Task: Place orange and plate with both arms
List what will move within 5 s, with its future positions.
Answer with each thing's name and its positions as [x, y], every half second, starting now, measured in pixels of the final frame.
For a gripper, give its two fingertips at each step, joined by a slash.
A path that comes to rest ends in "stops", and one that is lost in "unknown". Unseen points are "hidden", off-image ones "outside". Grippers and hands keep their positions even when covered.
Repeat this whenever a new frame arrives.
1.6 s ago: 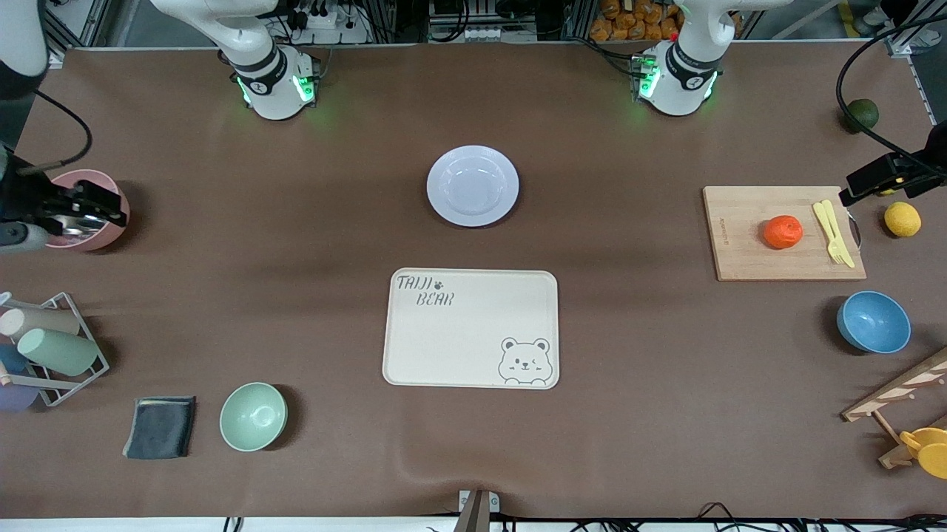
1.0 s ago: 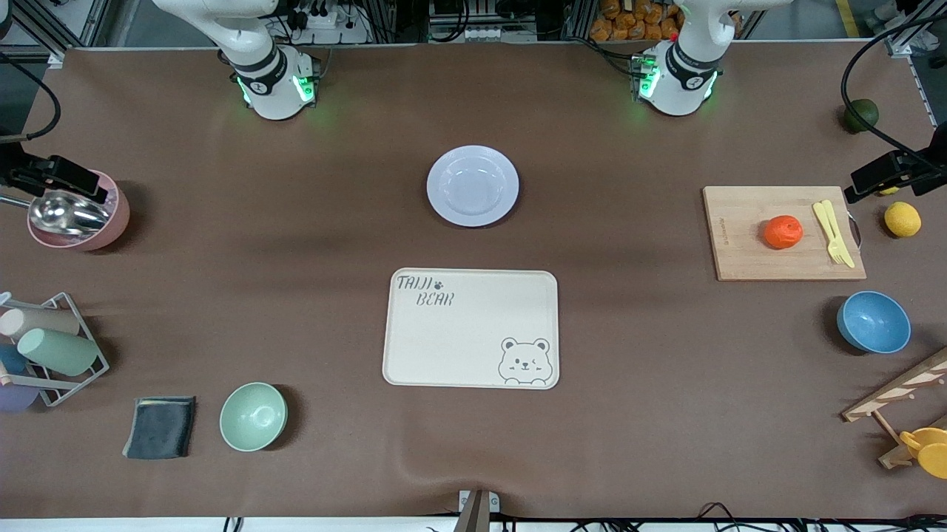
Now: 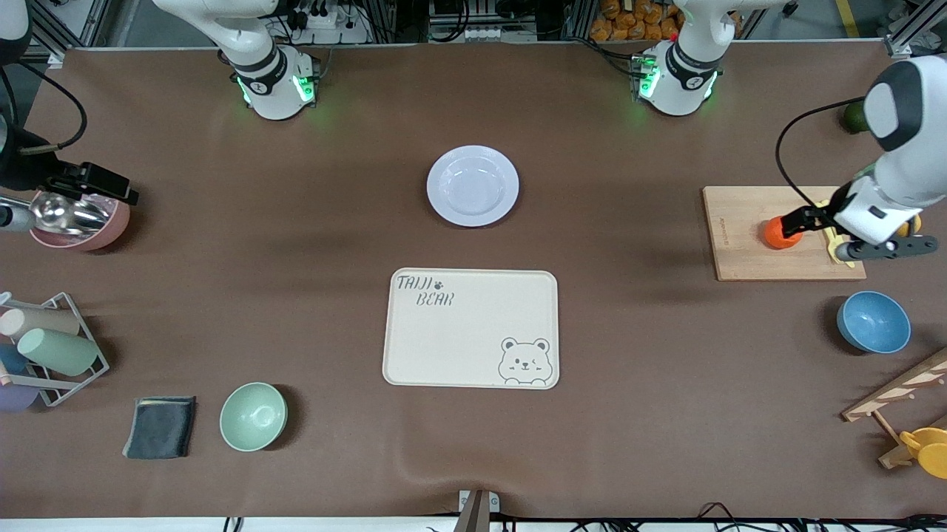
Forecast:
robot's left gripper: [787, 234]/[835, 230] [764, 230]/[807, 226] [763, 234]/[804, 229] [761, 240]/[800, 234] [761, 243]/[799, 237] [764, 244]/[802, 238] [768, 242]/[806, 238] stops
robot's right gripper: [84, 195]/[135, 199] [89, 196]/[140, 199] [146, 216]/[194, 215] [186, 230]/[227, 229] [198, 229]/[238, 227] [208, 228]/[248, 224] stops

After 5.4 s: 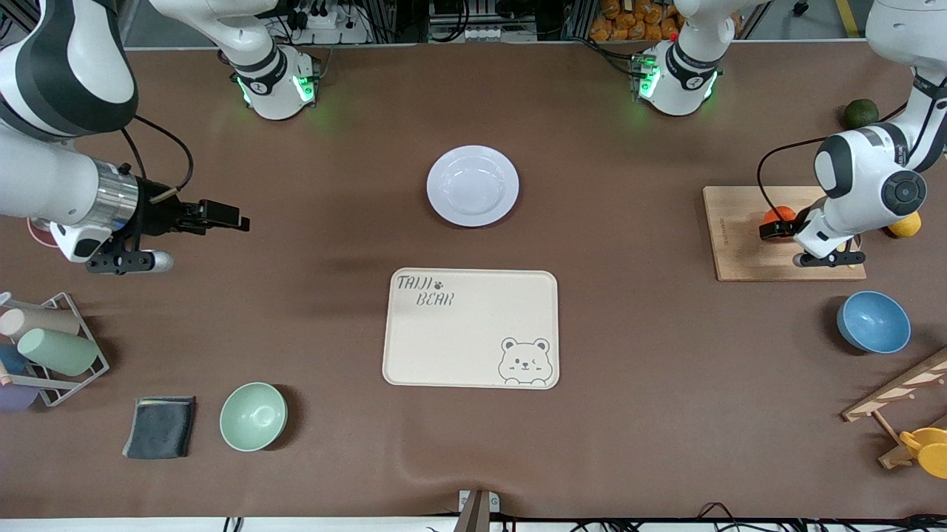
orange: [780, 225] [780, 224] [777, 219] [777, 220] [777, 223] [780, 226] [761, 238] [688, 251] [605, 229] [533, 208] hidden
robot's left gripper: [765, 236]/[803, 234] [765, 236]/[802, 233] [758, 228]/[795, 224] [755, 224]/[789, 219] [756, 220]/[783, 216] [758, 224]/[785, 220] [739, 236]/[765, 230] [665, 253]/[691, 239] [582, 236]/[606, 217] [520, 219]/[540, 197] [469, 202]/[486, 180]
robot's right gripper: [206, 229]/[246, 225] [206, 229]/[246, 226] [206, 229]/[246, 226] [205, 229]/[246, 226] [205, 229]/[245, 226] [205, 229]/[245, 226] [204, 229]/[244, 226] [189, 234]/[228, 229] stops

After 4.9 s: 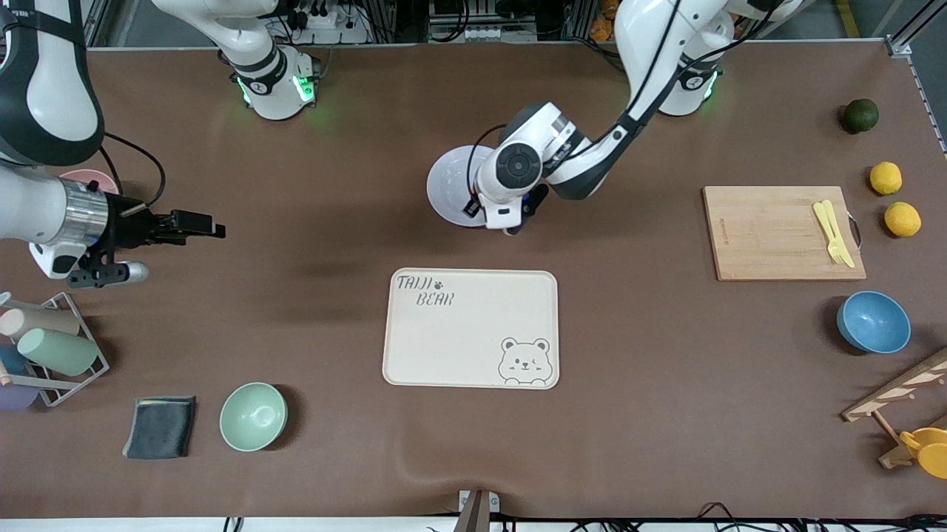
robot's left gripper: [473, 204]/[491, 182] [455, 187]/[472, 165] [455, 184]/[472, 162] [460, 208]/[481, 177] [540, 252]/[567, 216] [683, 294]/[712, 255] [783, 286]/[824, 257] [826, 244]/[884, 229] [819, 240]/[878, 226] [825, 243]/[883, 228] [833, 244]/[890, 228]
robot's right gripper: [186, 239]/[223, 232] [199, 239]/[233, 232] [233, 238]/[259, 233] [262, 220]/[285, 212] [324, 202]/[346, 195] [370, 198]/[395, 191] [390, 190]/[415, 184] [405, 187]/[430, 181] [412, 187]/[438, 182] [419, 185]/[446, 181] [420, 186]/[446, 181]

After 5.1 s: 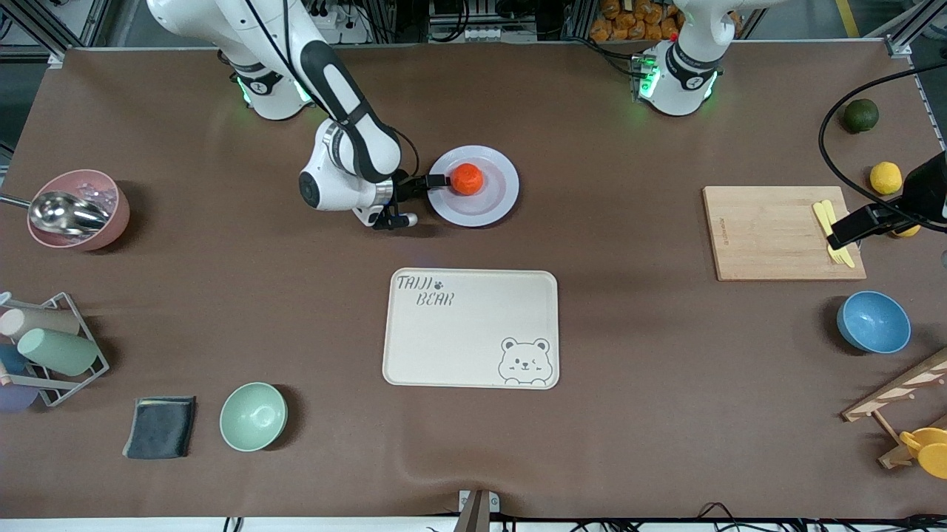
orange: [466, 179] [467, 178] [471, 179] [477, 182] [478, 197] [468, 227] [472, 269] [476, 305] stops
white round plate: [472, 186] [474, 186] [477, 187] [481, 189] [481, 206] [471, 237] [475, 279] [479, 315] stops
robot's left gripper: [833, 244]/[890, 228] [830, 245]/[887, 229] [819, 246]/[874, 230] [816, 249]/[871, 234] [810, 249]/[864, 234] [809, 249]/[863, 234] [820, 249]/[873, 232] [821, 249]/[873, 232] [820, 250]/[873, 233] [816, 255]/[868, 239] [816, 257]/[868, 240]
robot's right gripper: [422, 185]/[448, 181] [425, 183]/[450, 179] [444, 179]/[452, 178] [452, 182]/[454, 182] [452, 197]/[453, 196] [440, 224]/[442, 224] [443, 258]/[445, 258] [450, 296]/[452, 297] [454, 297]/[456, 298] stops

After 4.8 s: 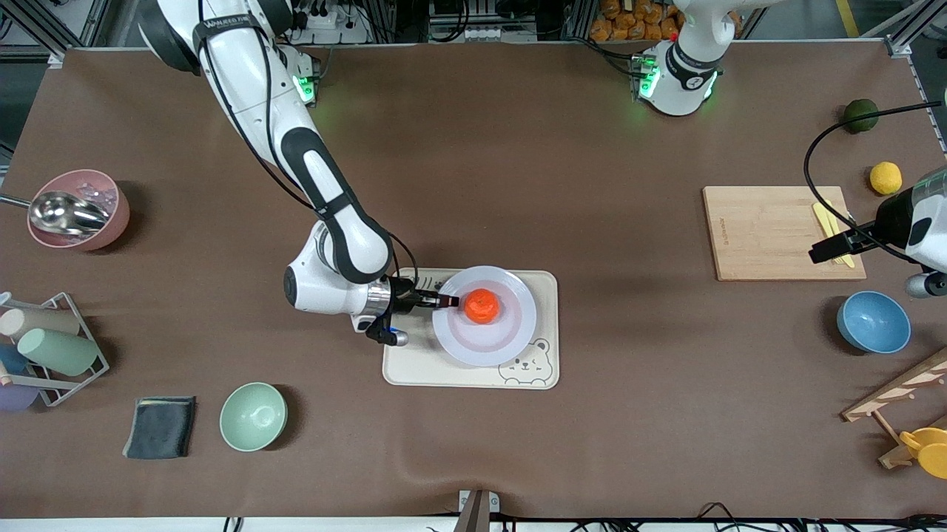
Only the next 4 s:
robot's left gripper: [815, 257]/[866, 241] [820, 252]/[873, 235] [820, 238]/[875, 222] [835, 219]/[893, 204] [820, 192]/[881, 183] [816, 185]/[879, 181] [818, 184]/[880, 180] [823, 186]/[886, 183] [828, 185]/[892, 181]
robot's right gripper: [455, 301]/[457, 301] [453, 304]/[456, 305] [440, 311]/[458, 313] [389, 319]/[413, 319] [268, 300]/[305, 291] [134, 265]/[184, 257] [46, 208]/[103, 204] [35, 191]/[94, 192] [22, 185]/[86, 183]

